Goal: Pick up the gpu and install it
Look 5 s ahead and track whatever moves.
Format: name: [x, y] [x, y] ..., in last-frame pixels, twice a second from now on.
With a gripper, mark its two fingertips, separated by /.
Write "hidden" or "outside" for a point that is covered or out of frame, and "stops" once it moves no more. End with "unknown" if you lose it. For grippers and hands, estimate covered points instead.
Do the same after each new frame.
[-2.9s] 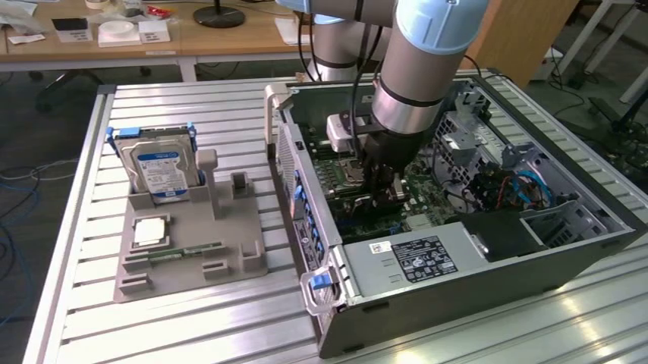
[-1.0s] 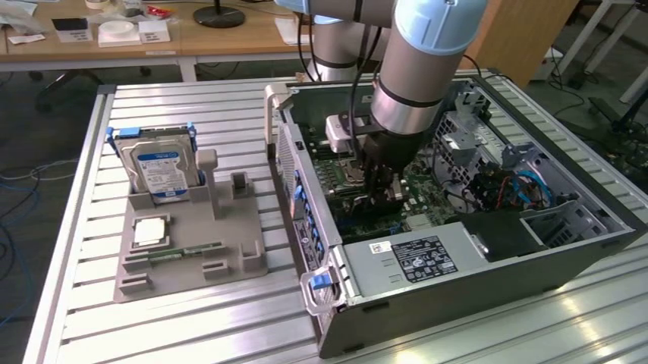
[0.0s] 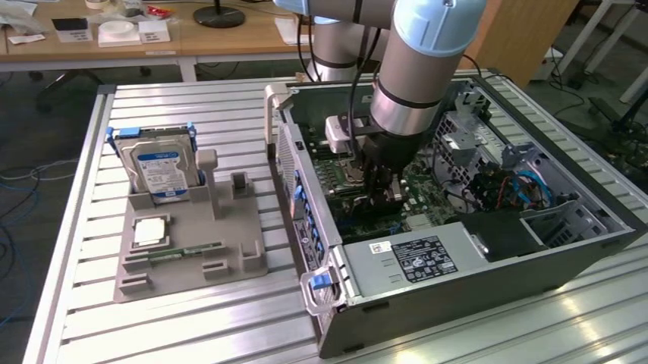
gripper: [366, 199]/[369, 208] [366, 200]/[369, 209] [366, 200]/[369, 209] [365, 200]/[368, 209] [364, 195]/[371, 213] [363, 192]/[372, 216] [364, 189]/[373, 214] [365, 185]/[374, 209] [366, 180]/[375, 205] [367, 179]/[376, 203] [368, 175]/[377, 199]

